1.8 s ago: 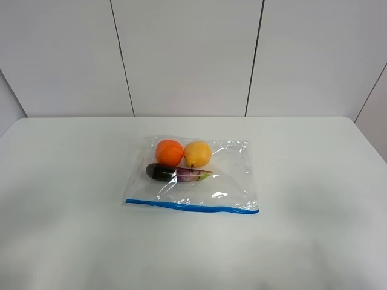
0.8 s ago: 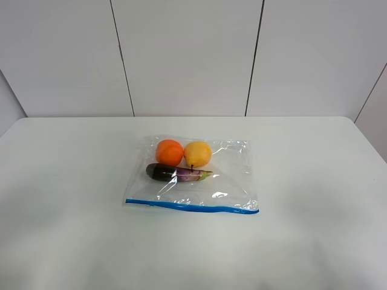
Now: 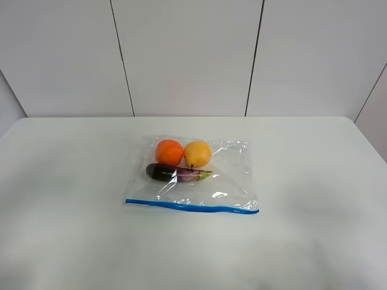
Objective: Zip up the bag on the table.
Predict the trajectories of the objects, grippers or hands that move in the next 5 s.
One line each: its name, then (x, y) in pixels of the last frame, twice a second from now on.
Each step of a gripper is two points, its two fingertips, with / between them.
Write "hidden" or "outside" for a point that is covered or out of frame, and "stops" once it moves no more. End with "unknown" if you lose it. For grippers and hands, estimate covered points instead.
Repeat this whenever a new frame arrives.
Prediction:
clear zip bag with blue zipper: (193, 175) (193, 175) (193, 175) (193, 175) (193, 175) (193, 175) (193, 175) (194, 175) (196, 173) (201, 166) (203, 152)
yellow pear: (197, 154) (197, 154) (197, 154) (197, 154) (197, 154) (197, 154) (197, 154) (197, 154) (198, 153) (198, 150) (198, 145)
purple eggplant: (176, 173) (176, 173) (176, 173) (176, 173) (176, 173) (176, 173) (176, 173) (177, 173) (178, 172) (182, 168) (184, 156)
left gripper: outside (64, 150)/(16, 157) (99, 169)/(64, 176) (132, 185)/(108, 194) (140, 188)/(120, 199) (144, 188)/(125, 199) (148, 188)/(128, 198) (147, 189)/(130, 199) (147, 190)/(136, 198) (150, 183)/(146, 189) (154, 160)/(153, 165)

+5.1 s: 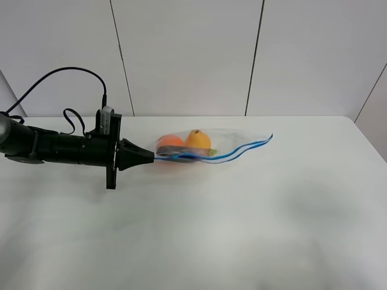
clear zip bag with blue zipper: (203, 149) (199, 145) (194, 140) (193, 140) (193, 141) (193, 141) (193, 141) (192, 141) (191, 141) (192, 142) (193, 145)
orange: (171, 149) (167, 149) (163, 149) (163, 150) (162, 150) (162, 150) (162, 151) (160, 152) (159, 153) (161, 156) (163, 159)
yellow pear: (198, 144) (195, 144) (191, 144) (190, 144) (190, 145) (190, 146) (190, 146) (189, 148) (189, 149) (191, 154) (193, 158)
purple eggplant: (184, 153) (181, 149) (178, 144) (177, 144) (177, 144) (177, 145) (176, 145) (175, 145) (173, 145) (174, 147) (176, 149)
left gripper: (154, 156)/(154, 160) (150, 143)/(150, 148) (146, 131)/(146, 135) (145, 129)/(145, 133) (145, 129)/(145, 133) (145, 129)/(145, 133) (142, 128)/(142, 132) (135, 125)/(135, 129) (128, 122)/(128, 127) (124, 121)/(124, 126) (123, 121)/(123, 126)
right gripper: outside outside (229, 86)/(232, 82) (182, 123)/(186, 116) (152, 148)/(156, 140) (159, 147)/(162, 141) (163, 148)/(165, 142) (167, 144)/(169, 139) (172, 140)/(174, 136) (192, 132)/(194, 128) (222, 126)/(224, 122)

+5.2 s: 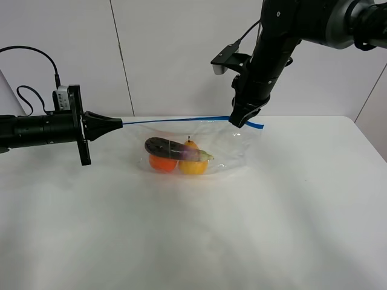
clear zip bag with blue zipper: (193, 146) (189, 147) (184, 147) (184, 155) (183, 171) (180, 181) (176, 190) (170, 196) (169, 214) stops
orange: (163, 159) (160, 166) (155, 167) (156, 168) (159, 167) (162, 164) (164, 162) (161, 165) (154, 172) stops
yellow pear: (193, 159) (191, 165) (186, 166) (186, 169) (188, 175) (189, 175) (190, 175) (188, 177) (178, 185) stops
purple eggplant: (176, 150) (173, 151) (168, 151) (168, 157) (169, 167) (167, 171) (164, 176) (163, 182) (153, 202) (156, 199) (157, 199)
left gripper: (123, 121)/(123, 126) (117, 120)/(117, 124) (112, 124)/(112, 128) (112, 140)/(112, 145) (111, 148)/(108, 157) (110, 138)/(101, 157) (108, 128)/(93, 156) (93, 114)/(68, 134) (47, 98)/(8, 110) (23, 95)/(1, 108) (16, 99)/(0, 113)
right gripper: (234, 125)/(236, 121) (246, 118)/(244, 114) (252, 99)/(250, 95) (249, 59)/(247, 55) outside outside (359, 207)/(358, 201) (348, 241)/(347, 235) (357, 256)/(356, 249) (380, 243)/(378, 236) outside

